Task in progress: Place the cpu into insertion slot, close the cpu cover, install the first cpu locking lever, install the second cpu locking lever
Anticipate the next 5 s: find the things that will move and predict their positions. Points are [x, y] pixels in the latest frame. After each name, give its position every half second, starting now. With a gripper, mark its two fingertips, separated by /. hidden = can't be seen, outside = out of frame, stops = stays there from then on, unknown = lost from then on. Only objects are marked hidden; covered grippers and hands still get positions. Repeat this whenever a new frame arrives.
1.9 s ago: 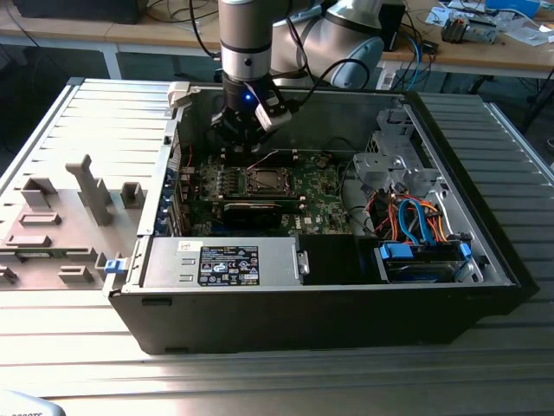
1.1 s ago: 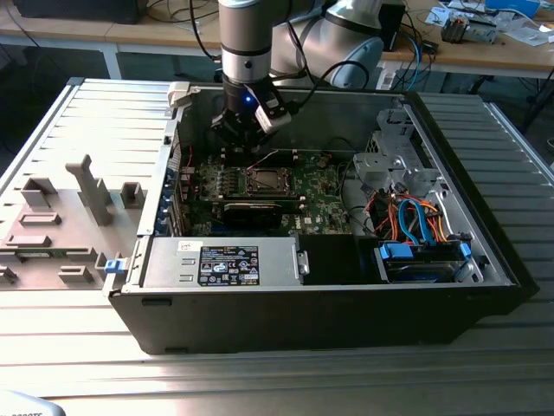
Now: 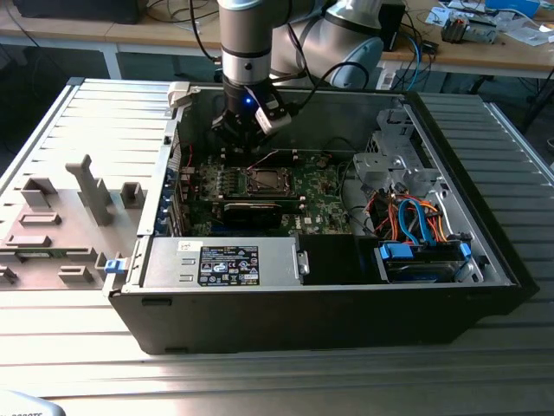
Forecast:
gripper: [248, 162]/[248, 162] [248, 162]/[248, 162] [249, 164]/[249, 164] [252, 165]/[252, 165] [256, 166]/[256, 166] [260, 168]/[260, 168] [268, 170]/[268, 170] [273, 170]/[273, 170] stops

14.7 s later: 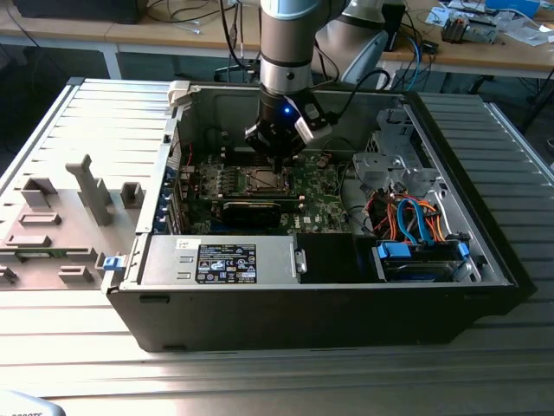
gripper: [278, 171]/[277, 171] [278, 169]/[278, 169] [278, 166]/[278, 166] [278, 166]/[278, 166] [278, 166]/[278, 166] [278, 166]/[278, 166] [278, 166]/[278, 166] [278, 161]/[278, 161] [278, 155]/[277, 155] [277, 149]/[277, 149] [277, 142]/[277, 142]

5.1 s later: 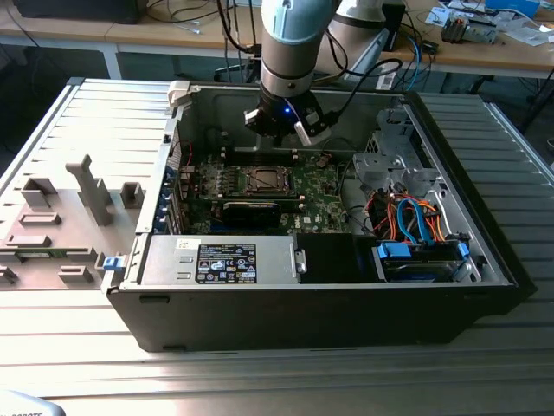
gripper: [277, 141]/[277, 141] [277, 136]/[277, 136] [277, 142]/[277, 142] [277, 149]/[277, 149] [278, 155]/[277, 155] [278, 158]/[277, 158] [278, 158]/[277, 158] [278, 162]/[278, 162] [278, 165]/[278, 165] [279, 171]/[278, 171] [279, 180]/[279, 180]

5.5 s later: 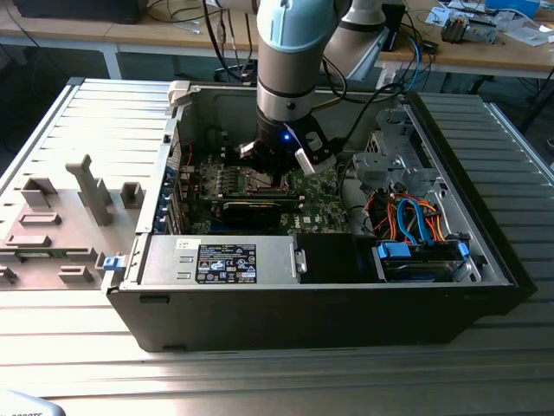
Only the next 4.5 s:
gripper: [276, 183]/[276, 183] [272, 184]/[271, 184] [268, 185]/[268, 185] [267, 186]/[267, 186] [266, 186]/[266, 186] [262, 186]/[262, 186] [258, 188]/[257, 188] [255, 189]/[255, 189] [251, 191]/[251, 191] [249, 191]/[248, 192]

